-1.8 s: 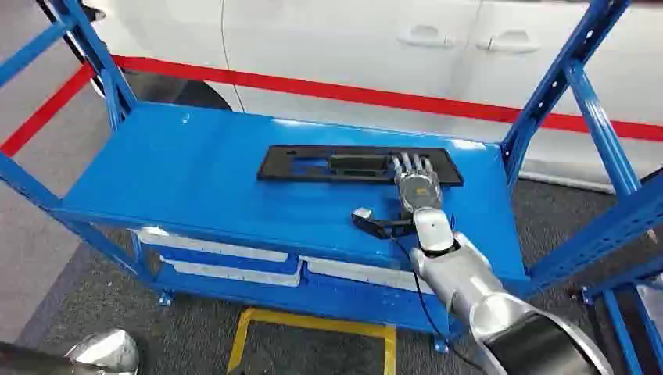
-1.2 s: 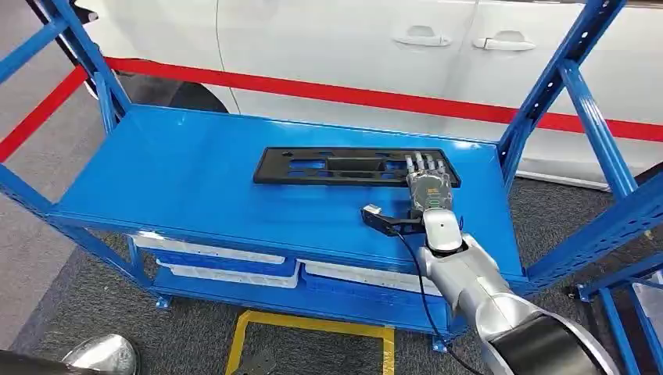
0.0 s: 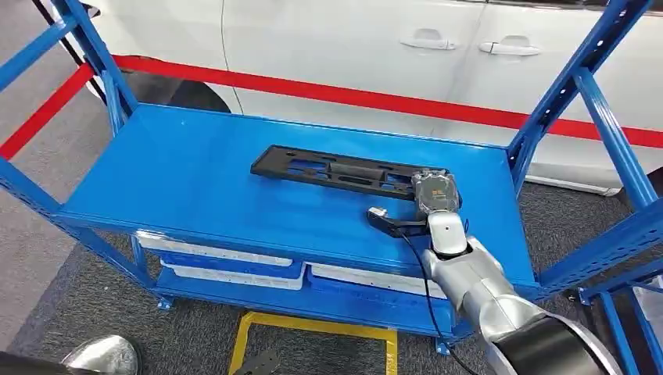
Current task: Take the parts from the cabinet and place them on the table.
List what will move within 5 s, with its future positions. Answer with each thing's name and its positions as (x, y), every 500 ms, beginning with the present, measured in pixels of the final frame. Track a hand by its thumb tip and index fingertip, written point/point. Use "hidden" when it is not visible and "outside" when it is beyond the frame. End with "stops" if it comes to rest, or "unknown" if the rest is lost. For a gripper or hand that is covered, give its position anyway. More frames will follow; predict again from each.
black plastic license plate holder: (355, 173) (353, 171) (360, 168) (363, 162) (364, 158) (365, 157) (368, 155) stops
right robot hand: (420, 193)/(415, 174) (416, 192)/(412, 172) (422, 193)/(417, 175) (425, 185)/(420, 166) (426, 178)/(422, 158) (427, 176)/(422, 155) (429, 175)/(425, 154) (428, 176)/(423, 155) (430, 175)/(425, 154) (434, 177)/(430, 156) (432, 181)/(428, 161)

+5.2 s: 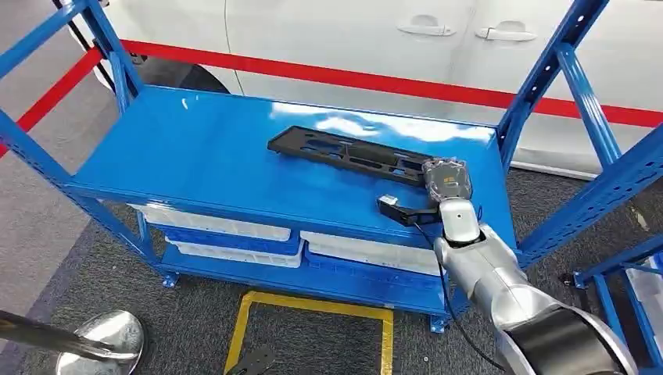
black plastic license plate holder: (368, 157) (364, 159) (315, 154) (312, 154) (309, 153) (313, 154) (318, 156) (323, 158) (324, 162) (323, 167) (326, 174)
right robot hand: (430, 183)/(426, 163) (426, 182)/(422, 162) (387, 172)/(380, 150) (384, 171)/(377, 150) (381, 170)/(374, 149) (386, 172)/(378, 151) (391, 174)/(383, 152) (395, 179)/(389, 158) (395, 184)/(389, 163) (394, 191)/(389, 170) (396, 200)/(392, 180)

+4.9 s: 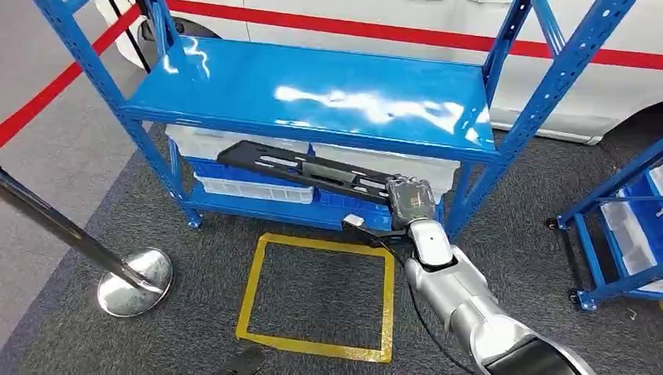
black plastic license plate holder: (325, 174) (331, 176) (332, 177) (332, 179) (335, 179) (335, 175) (337, 175) (344, 204) (345, 213) stops
right robot hand: (395, 200)/(391, 179) (400, 201)/(396, 181) (401, 203)/(397, 182) (401, 204)/(398, 184) (403, 206)/(400, 185) (402, 205)/(399, 184) (404, 204)/(401, 183) (411, 239)/(407, 216) (415, 247)/(411, 224) stops

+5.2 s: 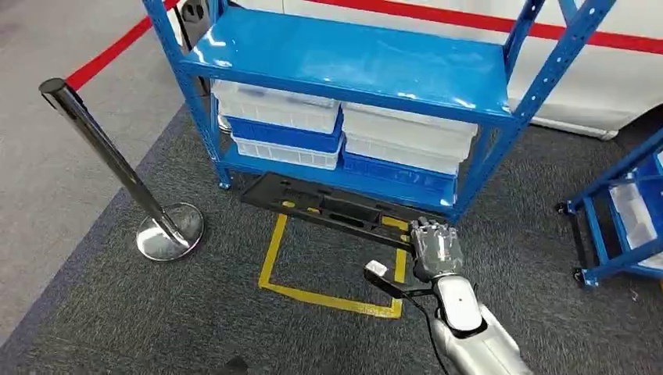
black plastic license plate holder: (347, 211) (347, 211) (344, 210) (350, 212) (357, 211) (361, 211) (366, 209) (372, 206) (372, 203) stops
right robot hand: (418, 246)/(413, 222) (418, 246)/(414, 222) (416, 247)/(412, 224) (421, 251)/(417, 227) (427, 251)/(424, 227) (431, 251)/(429, 228) (436, 251)/(436, 228) (442, 252)/(443, 229) (443, 250)/(445, 227) (444, 250)/(447, 227) (449, 253)/(451, 229)

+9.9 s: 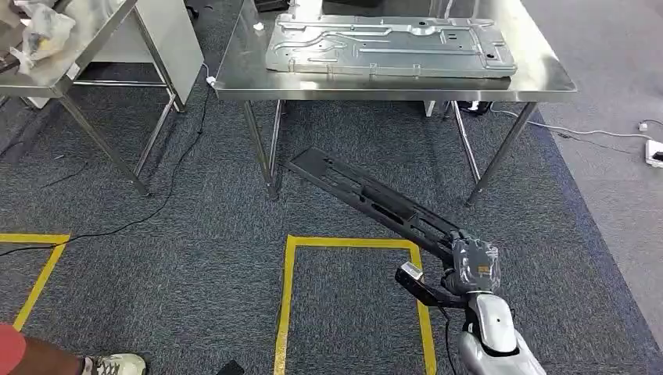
black plastic license plate holder: (381, 208) (375, 211) (395, 176) (414, 140) (411, 140) (388, 167) (388, 166) (390, 169) (392, 178) stops
right robot hand: (451, 256)/(454, 232) (445, 259)/(450, 235) (472, 224)/(476, 198) (499, 190)/(502, 162) (496, 182)/(497, 153) (478, 195)/(472, 171) (479, 195)/(475, 170) (479, 197)/(476, 173) (480, 204)/(476, 180) stops

